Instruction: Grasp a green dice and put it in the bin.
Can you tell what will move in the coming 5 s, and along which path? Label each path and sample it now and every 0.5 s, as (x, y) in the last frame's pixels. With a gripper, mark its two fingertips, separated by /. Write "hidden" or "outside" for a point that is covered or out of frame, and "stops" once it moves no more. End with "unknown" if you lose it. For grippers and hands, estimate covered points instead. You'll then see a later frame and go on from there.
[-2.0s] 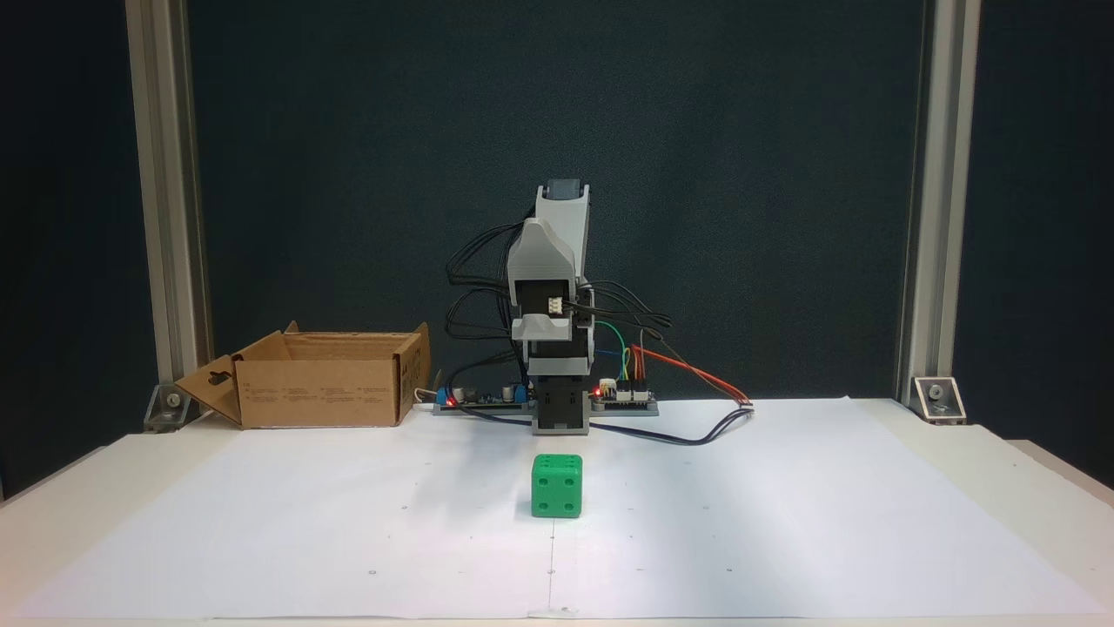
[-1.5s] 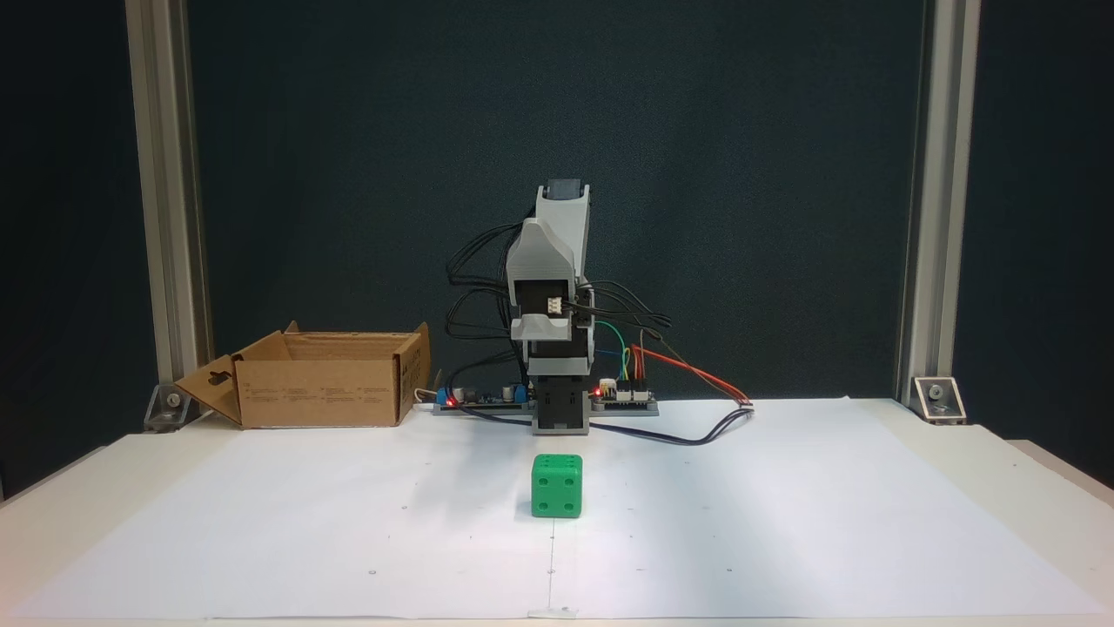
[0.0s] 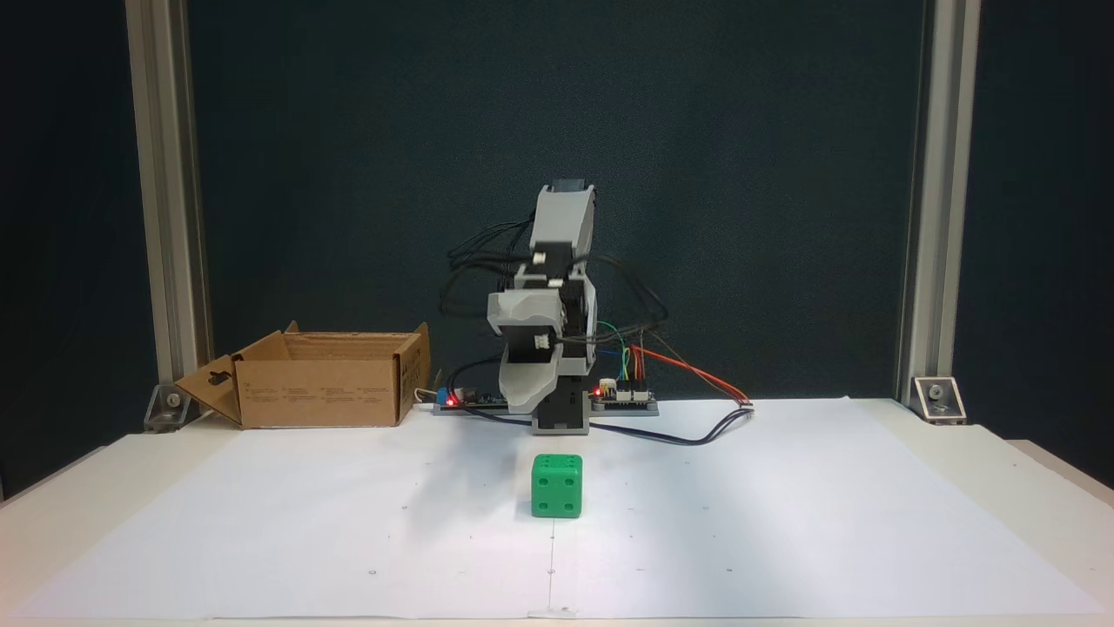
green dice: (557, 486) (557, 486) (557, 486) (557, 486) (557, 486) (557, 486) (557, 486) (557, 486) (557, 486) (555, 474) (553, 463)
gripper: (522, 258)/(523, 335) (539, 260)/(542, 326) (545, 347)/(549, 364) (544, 388)/(552, 395) (561, 440)/(564, 436) (563, 470)/(566, 465) (579, 485)/(578, 475) (571, 499)/(574, 489) (558, 527)/(564, 513) (558, 533)/(564, 520) (560, 534)/(563, 527)

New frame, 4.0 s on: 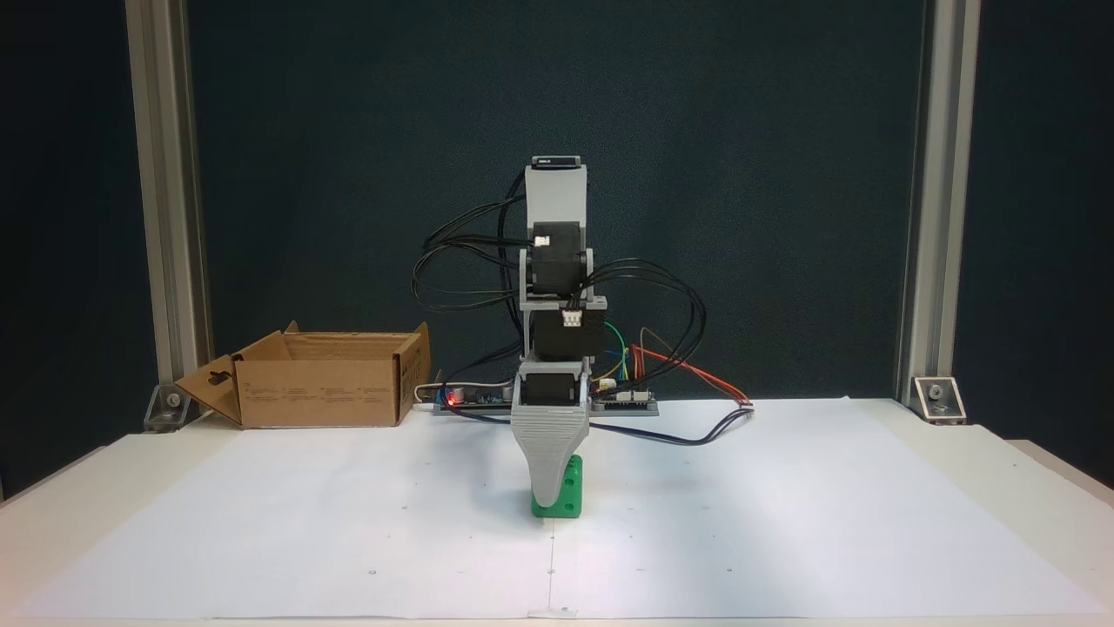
green dice: (557, 486) (555, 474) (553, 463) (496, 412) (404, 334) (347, 297) (346, 320) (344, 344) hidden hidden hidden
gripper: (558, 527)/(564, 513) (558, 533)/(564, 520) (560, 534)/(563, 527) (533, 401)/(539, 413) (343, 249)/(363, 276) (274, 283)/(299, 299) (298, 307)/(322, 318) (292, 333)/(317, 343) (274, 319)/(314, 337) (239, 142)/(270, 207) (563, 119)/(563, 202)

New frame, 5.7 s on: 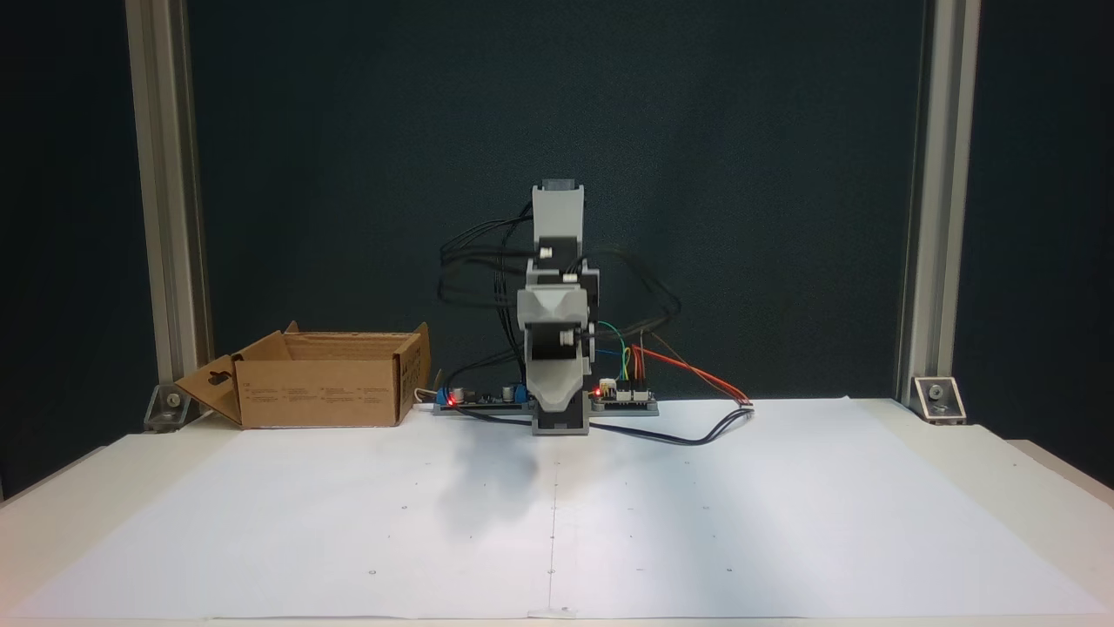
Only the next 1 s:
gripper: (563, 258)/(562, 334) (563, 261)/(563, 333) (562, 187)/(562, 246)

